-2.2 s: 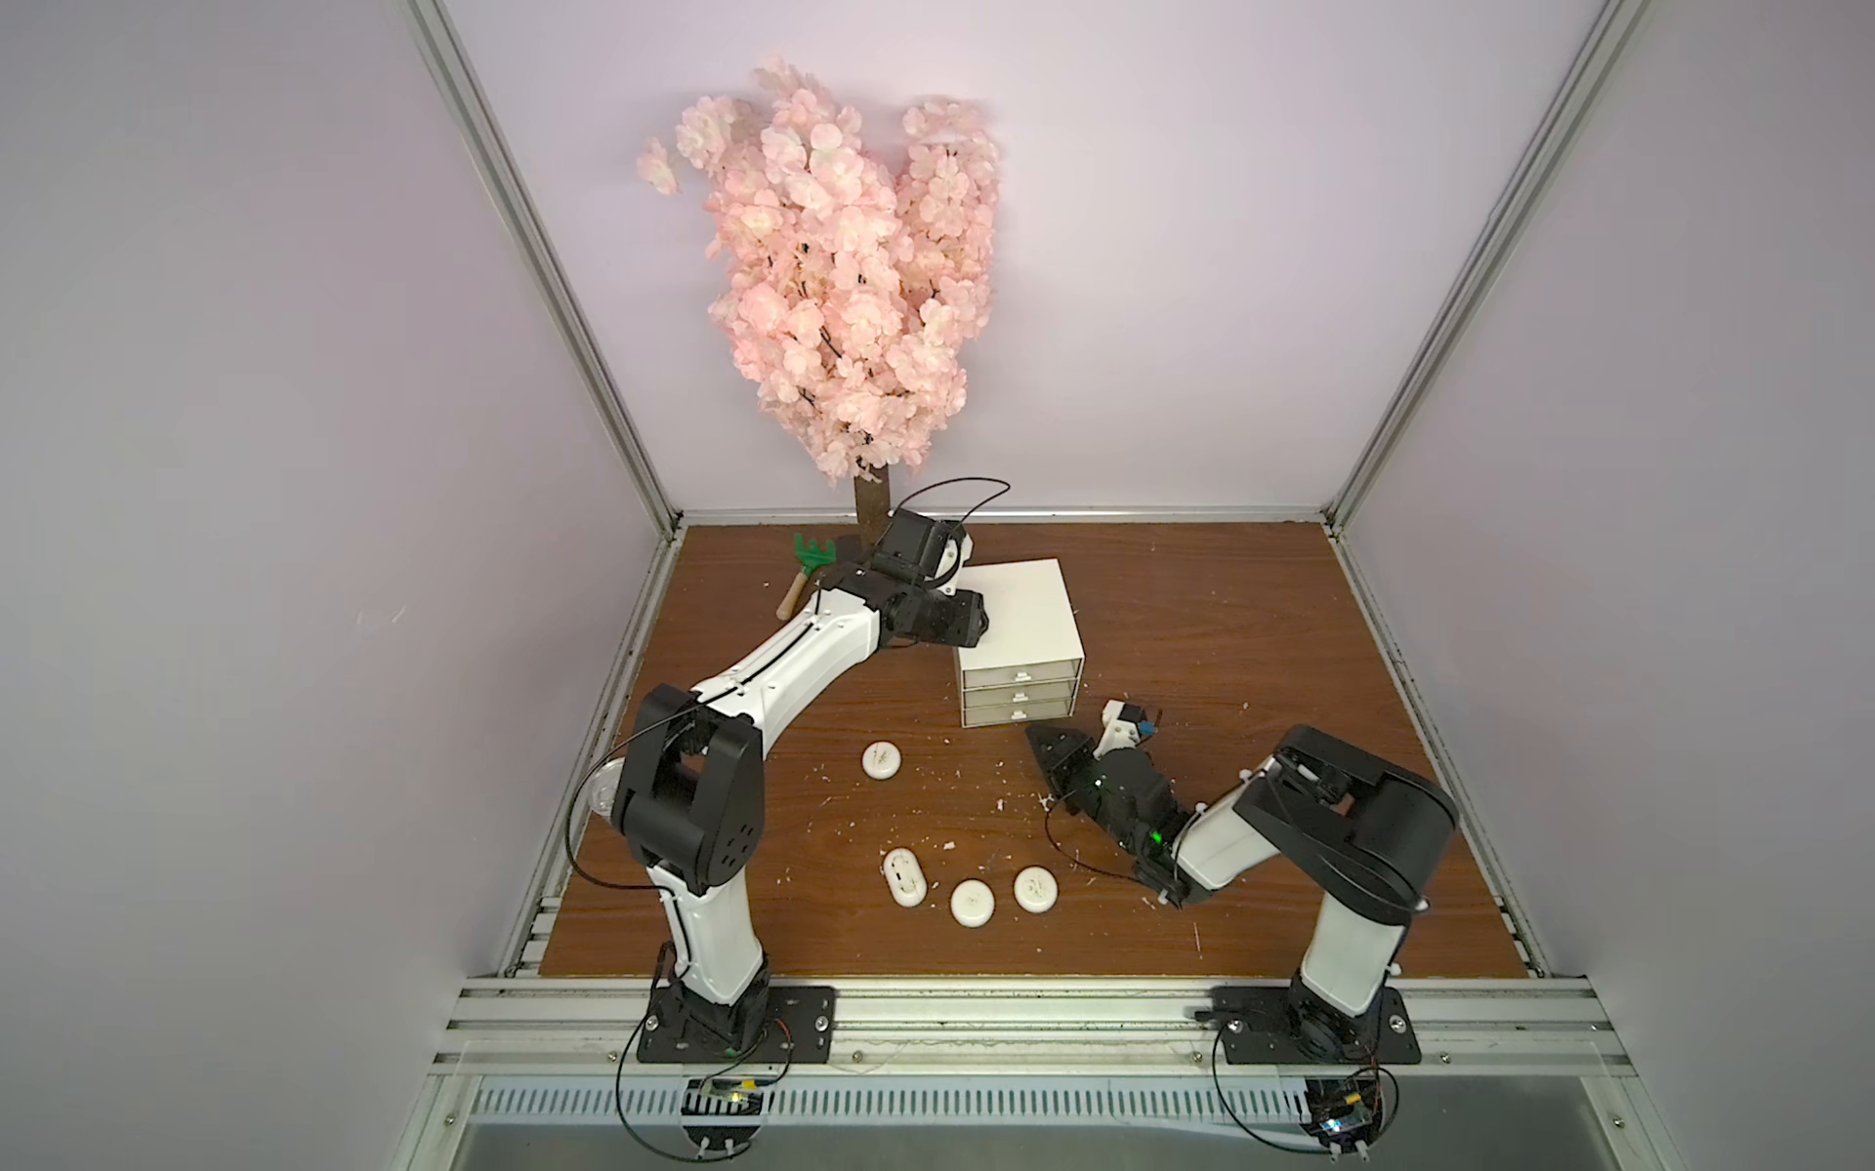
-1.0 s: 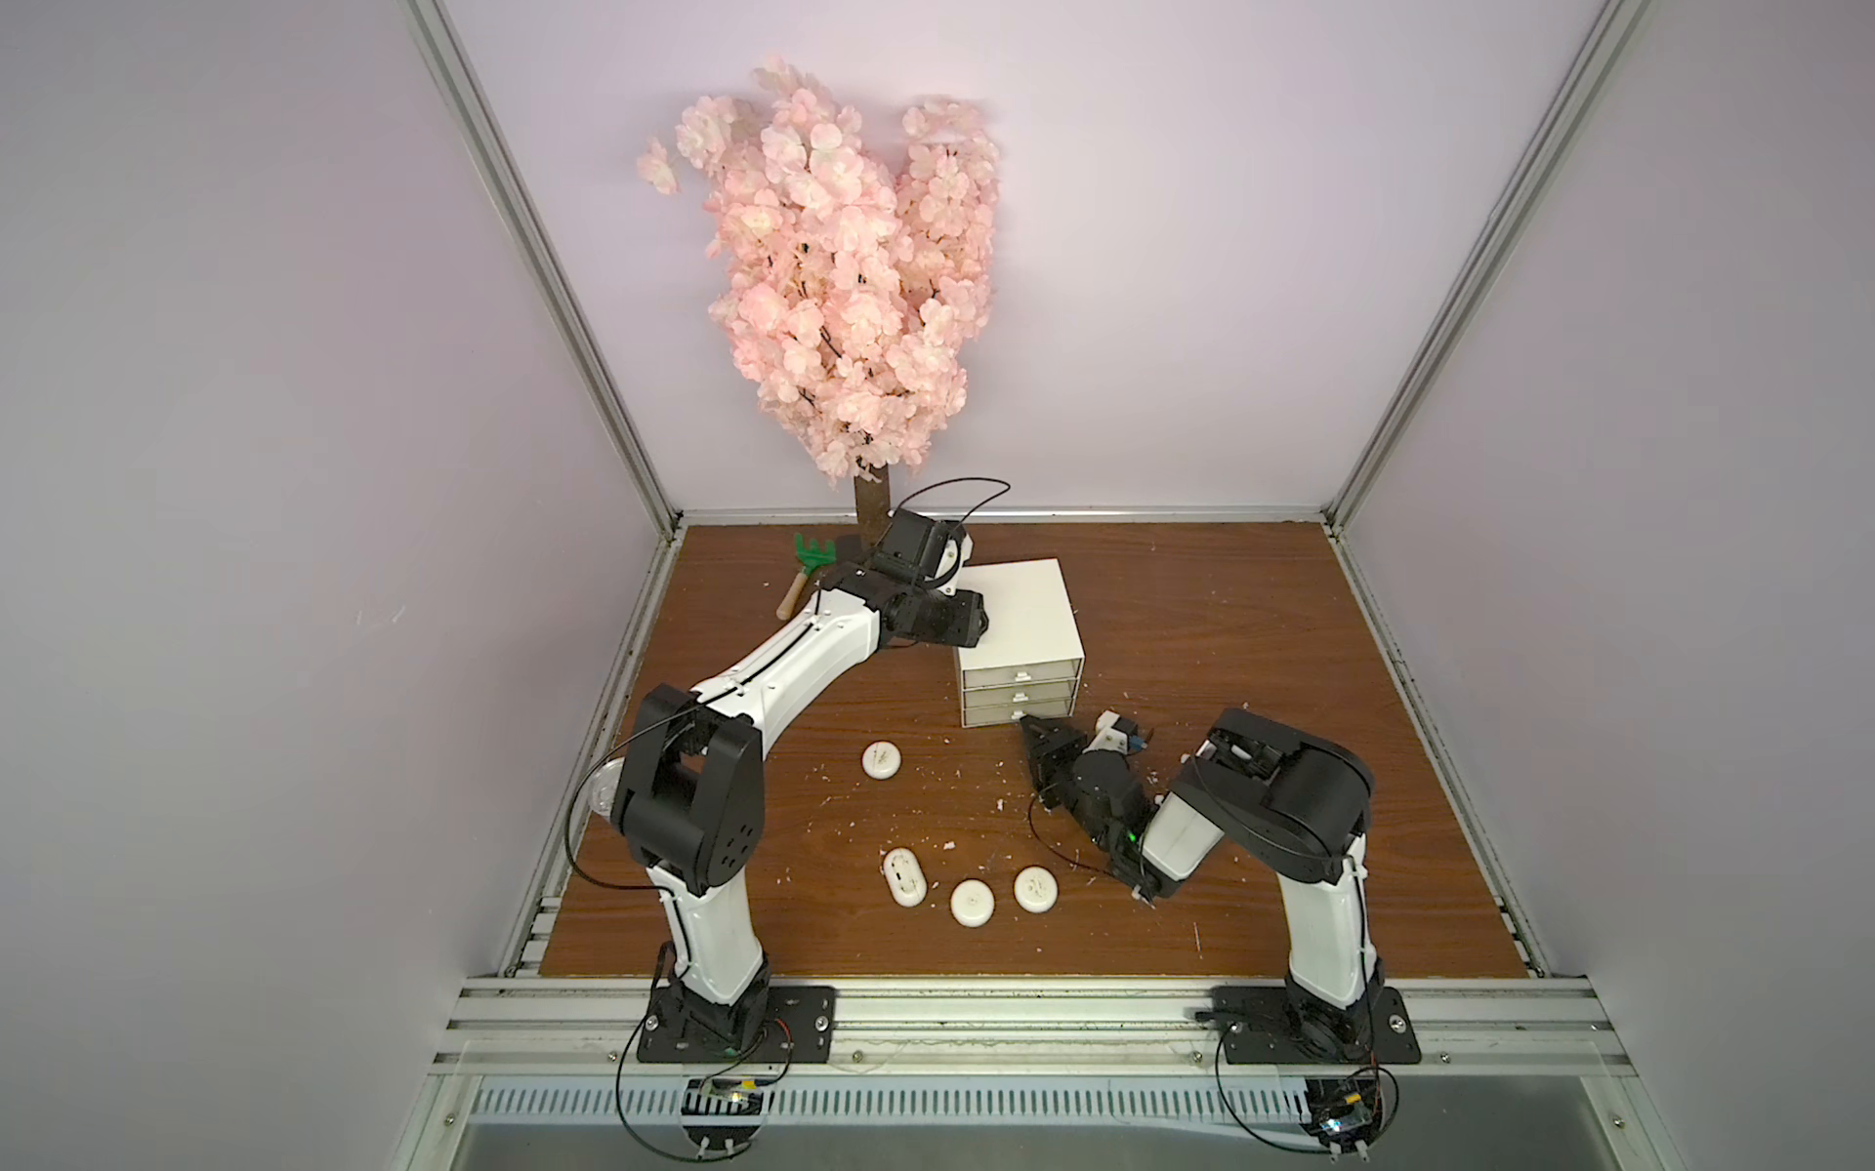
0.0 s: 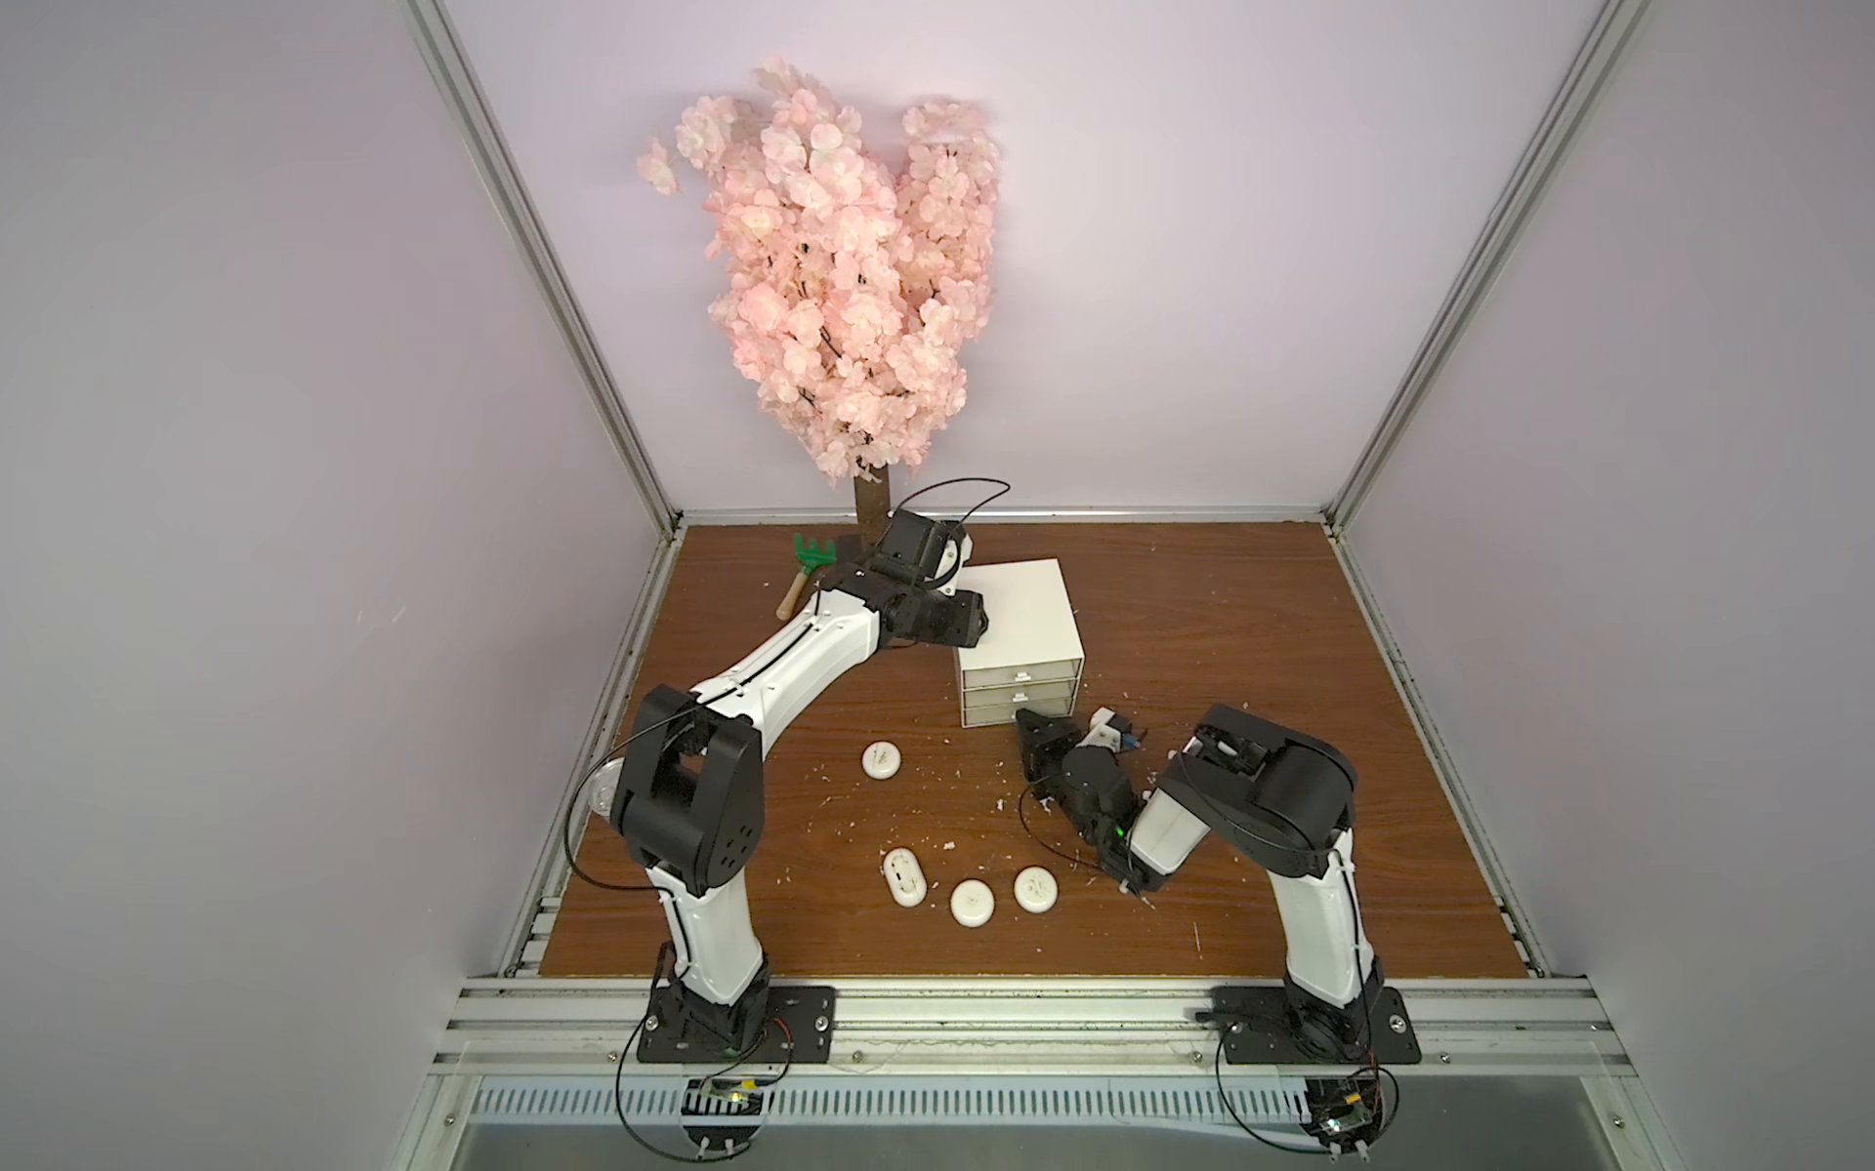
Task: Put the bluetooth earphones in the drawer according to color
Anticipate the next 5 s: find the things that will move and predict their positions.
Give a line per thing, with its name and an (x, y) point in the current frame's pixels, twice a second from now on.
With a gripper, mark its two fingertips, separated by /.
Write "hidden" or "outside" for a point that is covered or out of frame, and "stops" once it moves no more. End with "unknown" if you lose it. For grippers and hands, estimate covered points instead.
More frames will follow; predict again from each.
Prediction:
robot's left gripper: (958, 624)/(989, 628) (957, 624)/(989, 628) (964, 626)/(995, 630) (968, 633)/(999, 635) (966, 659)/(997, 658) (968, 665)/(1002, 663) (969, 667)/(1004, 664) (986, 676)/(1021, 673) stops
robot's right gripper: (1020, 710)/(1020, 720) (1019, 710)/(1019, 716) (1024, 719)/(1024, 722) (1024, 734)/(1024, 736) (1018, 738)/(1018, 740) (1026, 743)/(1027, 756) (1031, 738)/(1032, 755) (1038, 729)/(1037, 742) (1057, 726)/(1056, 736) stops

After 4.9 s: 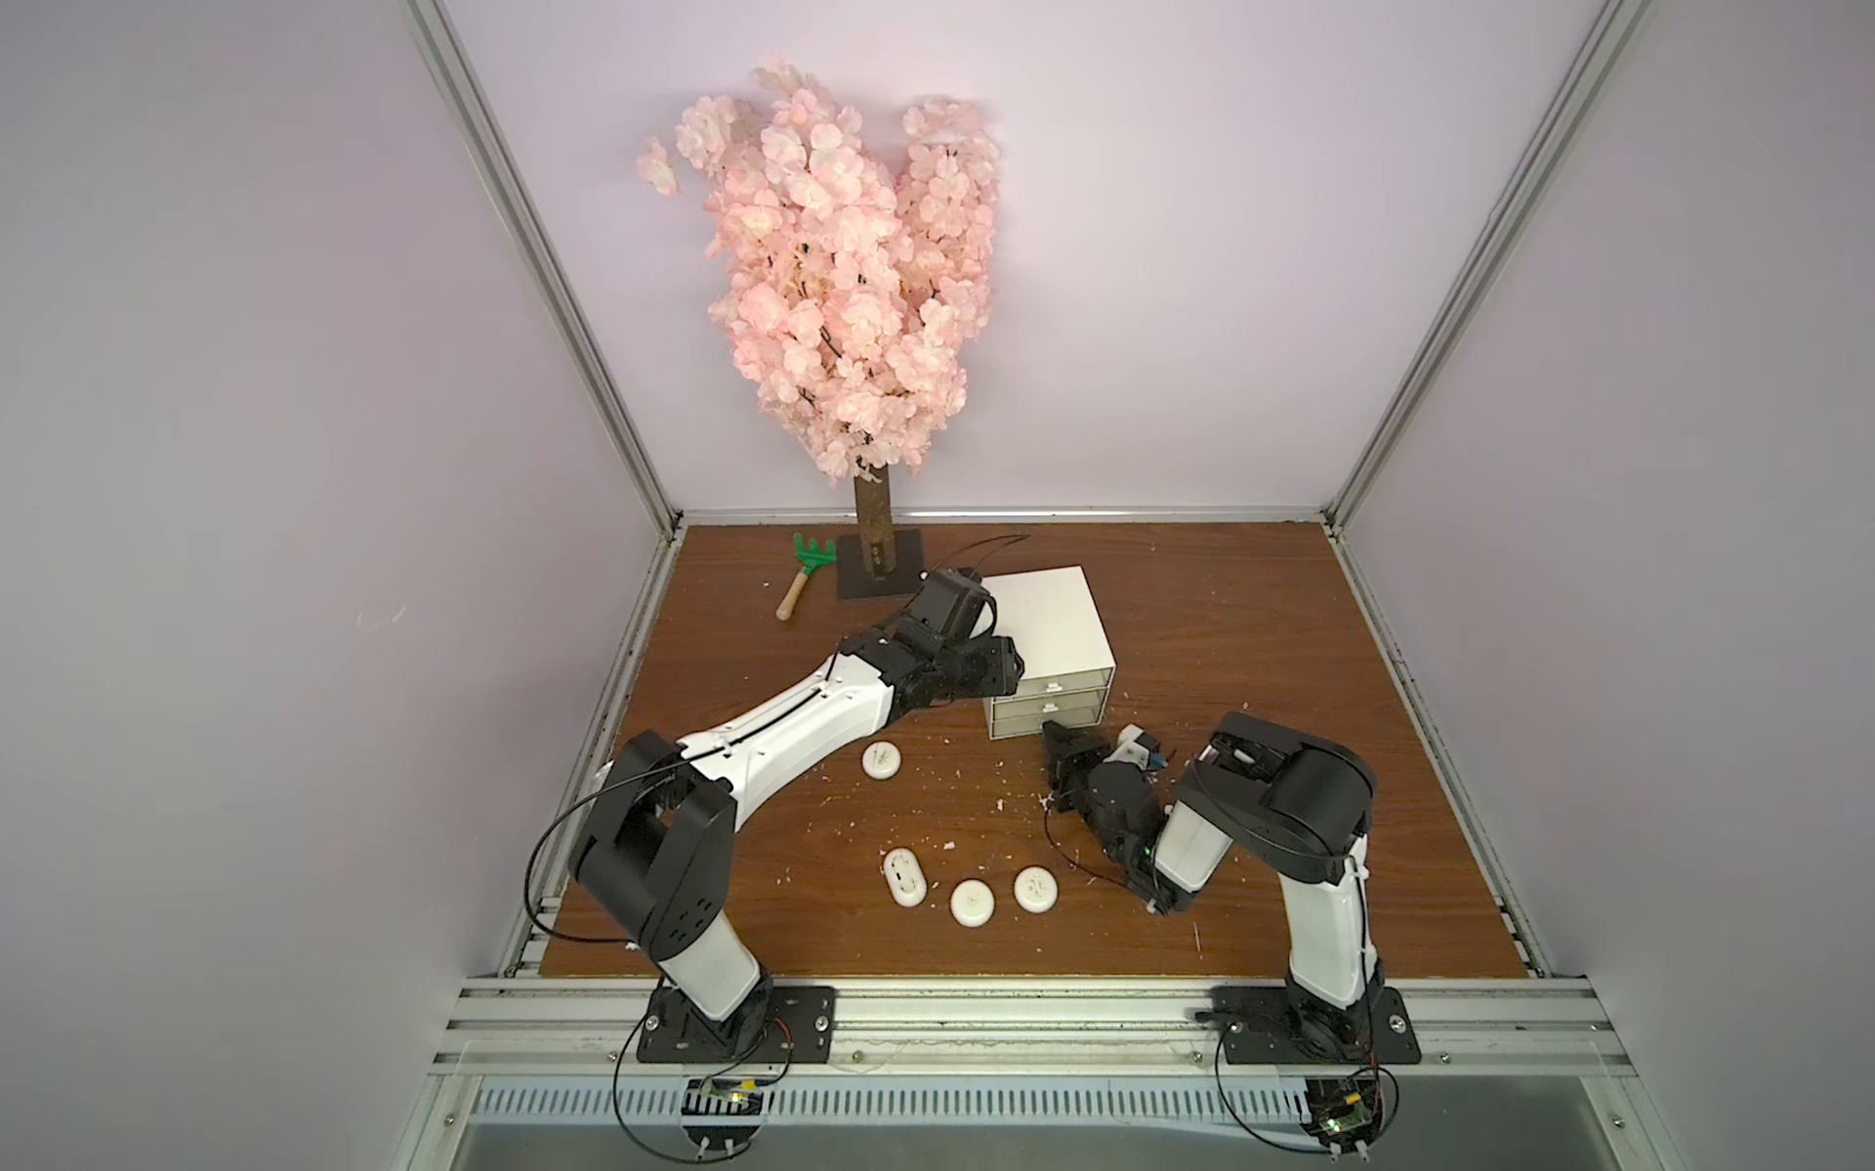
clear plastic drawer: (1046, 706) (1046, 706) (1046, 707) (1049, 719) (1049, 729) (1049, 738) (1049, 744) (1049, 744) (1049, 744) (1052, 736) (1055, 729)
robot's left gripper: (990, 672)/(1024, 670) (990, 673)/(1025, 670) (992, 674)/(1025, 669) (991, 674)/(1025, 668) (991, 673)/(1025, 668) (995, 673)/(1028, 668) (994, 674)/(1029, 669) (993, 675)/(1029, 670) (994, 679)/(1031, 674) (995, 694)/(1033, 691) (992, 709)/(1031, 707)
robot's right gripper: (1048, 723)/(1048, 727) (1044, 726)/(1044, 729) (1042, 731)/(1042, 734) (1045, 744)/(1045, 746) (1047, 764)/(1047, 767) (1032, 812)/(1032, 814) (1072, 774)/(1075, 780) (1142, 740)/(1142, 742) (1112, 718)/(1113, 719) (1103, 687)/(1104, 688) (1100, 696)/(1110, 709)

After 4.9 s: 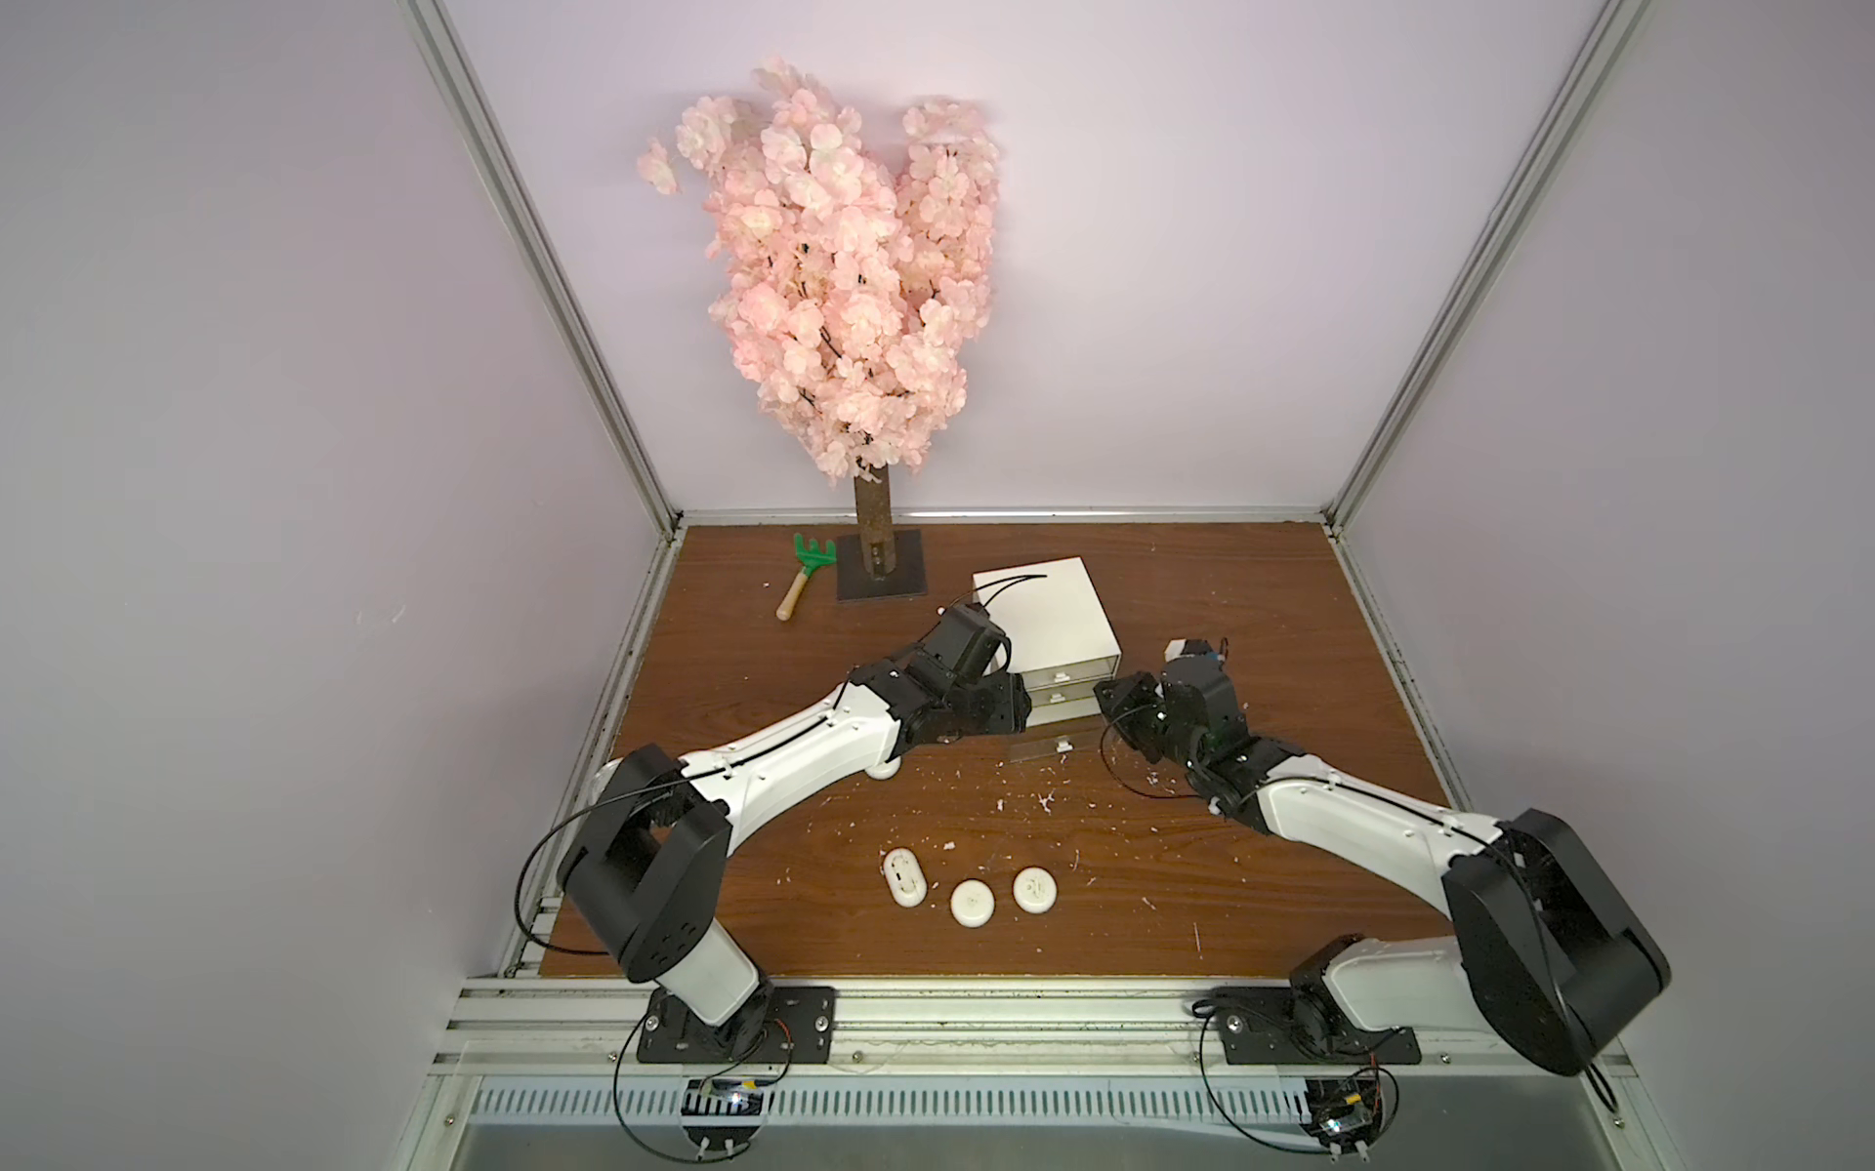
clear plastic drawer: (1055, 729) (1055, 729) (1055, 729) (1055, 729) (1056, 731) (1061, 739) (1068, 749) (1074, 759) stops
robot's left gripper: (992, 709)/(1031, 706) (992, 709)/(1031, 707) (978, 684)/(1023, 682) (970, 650)/(1015, 646) (982, 653)/(1025, 651) (992, 647)/(1034, 644) (1003, 640)/(1044, 637) (1006, 639)/(1046, 636) (1005, 639)/(1046, 635) (991, 639)/(1039, 636) (883, 604)/(944, 605)
robot's right gripper: (1096, 684)/(1104, 694) (1087, 716)/(1106, 739) (1065, 705)/(1093, 736) (1058, 706)/(1088, 740) (1052, 729)/(1086, 762) (1051, 736)/(1086, 769) (1065, 755)/(1103, 785) (1069, 772)/(1109, 802) (1081, 771)/(1125, 803) (1105, 740)/(1147, 774) (1172, 708)/(1208, 735)

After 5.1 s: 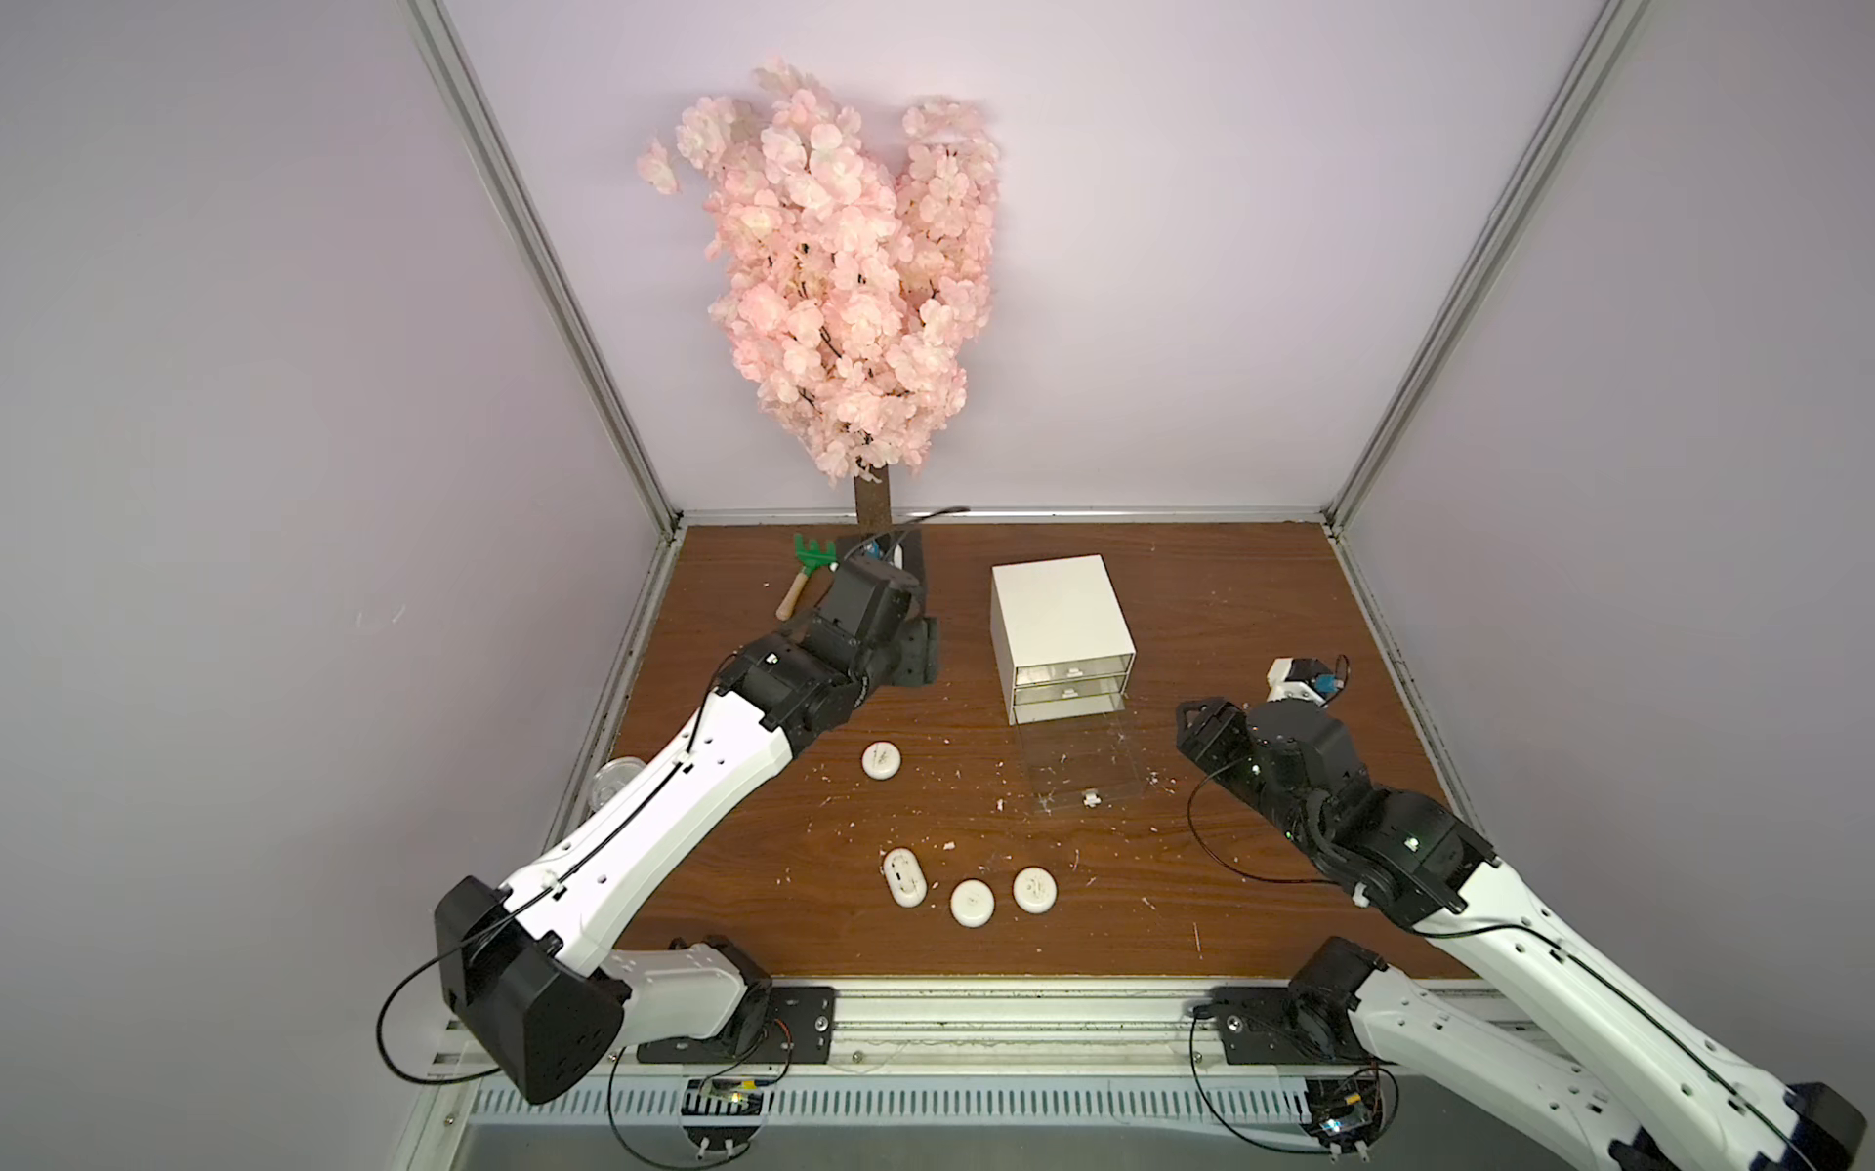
robot's left gripper: (870, 628)/(931, 632) (827, 745)/(887, 753) (846, 756)/(903, 762) (846, 762)/(901, 769) (850, 763)/(902, 770) (858, 763)/(898, 769) (855, 762)/(900, 769) (858, 761)/(899, 767) (867, 764)/(899, 770) (895, 756)/(926, 765) (947, 761)/(978, 776)
robot's right gripper: (1180, 706)/(1216, 733) (1215, 707)/(1258, 735) stops

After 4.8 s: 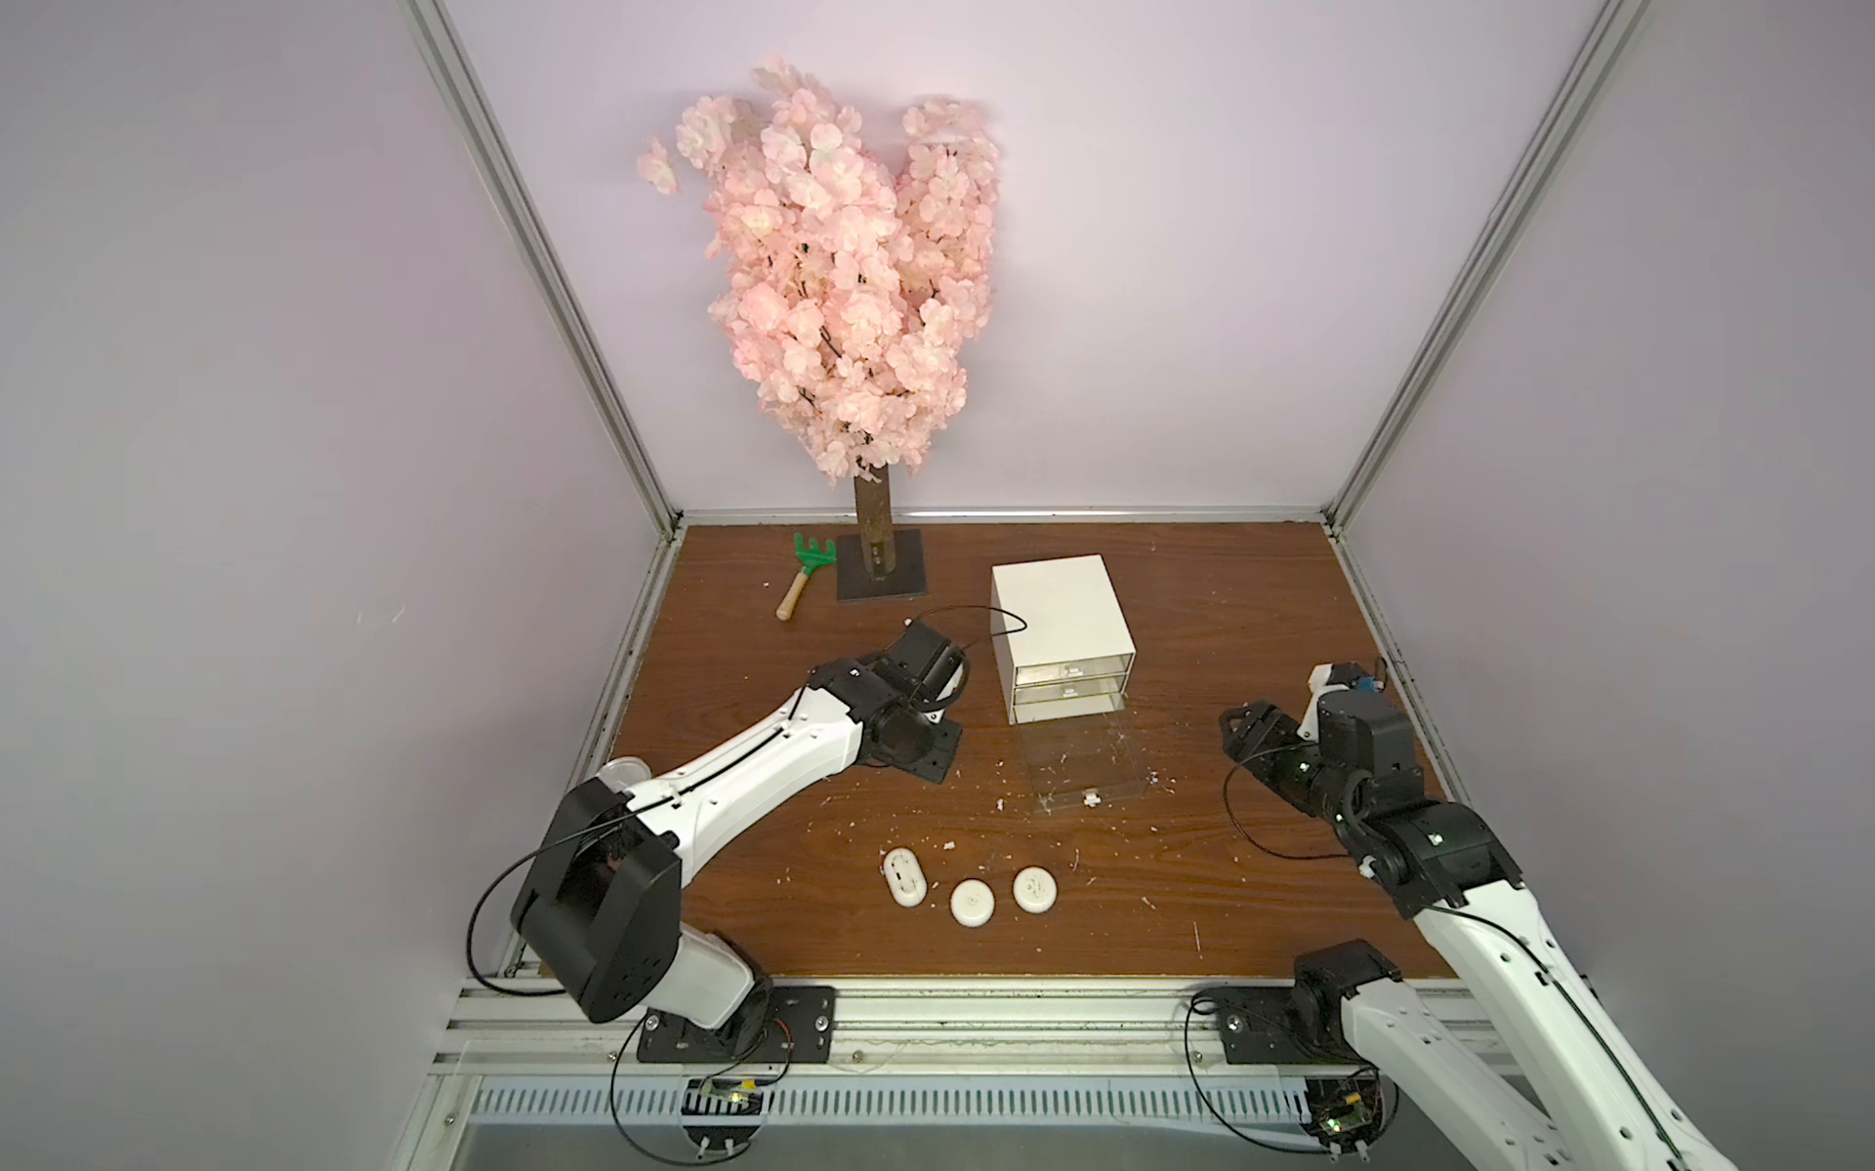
robot's left gripper: (917, 749)/(949, 760) (993, 780)/(1024, 799) (1047, 747)/(1078, 766) (1043, 740)/(1070, 759) (1030, 736)/(1058, 756) (1027, 732)/(1063, 757) (987, 714)/(1034, 740) (895, 813)/(949, 834) (865, 834)/(923, 844) (868, 859)/(925, 860) (867, 879)/(913, 880)

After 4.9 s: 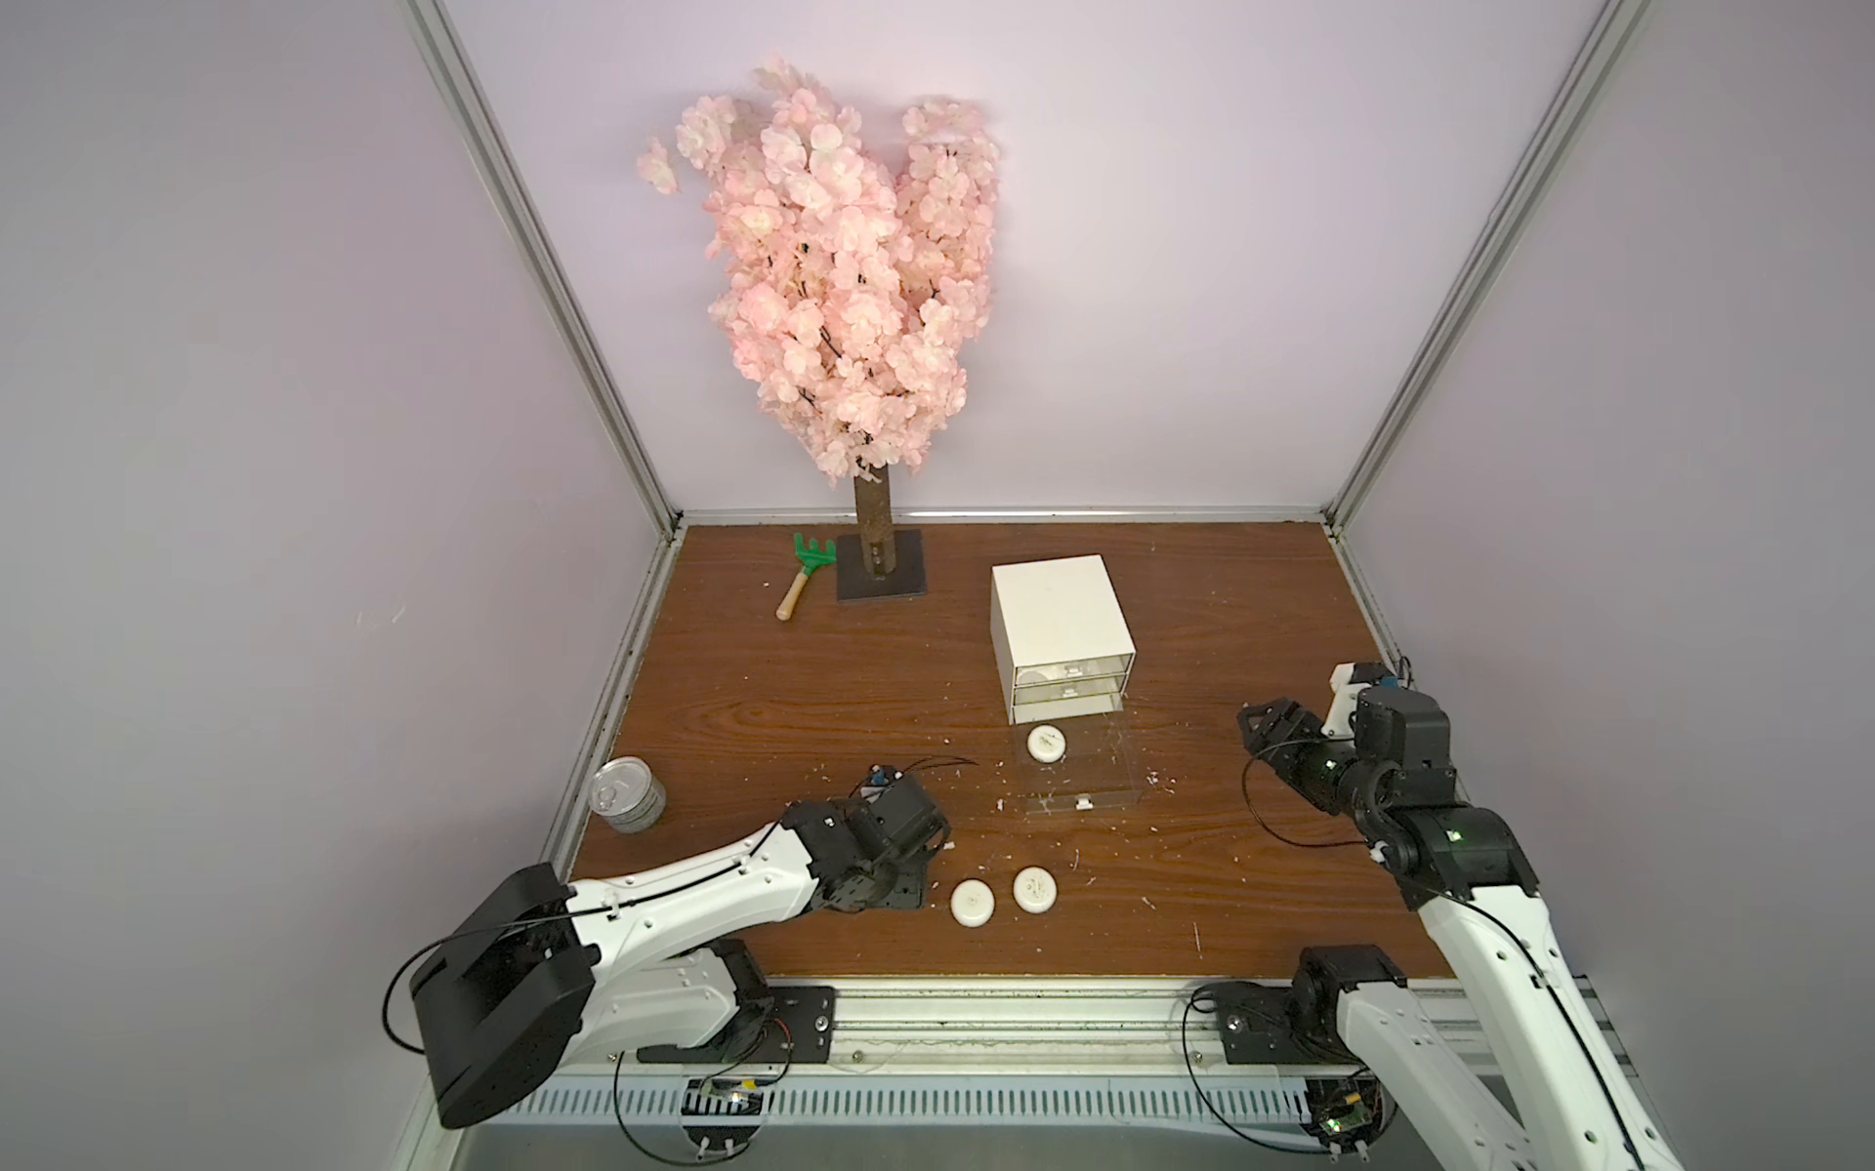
robot's left gripper: (867, 878)/(915, 879) (876, 875)/(906, 877) (955, 799)/(984, 809) (1062, 744)/(1088, 760) (1086, 736)/(1111, 752) (1078, 732)/(1102, 748) (1075, 727)/(1109, 750) (1009, 711)/(1056, 735) (918, 784)/(969, 805) (928, 846)/(978, 868) (937, 876)/(987, 898)

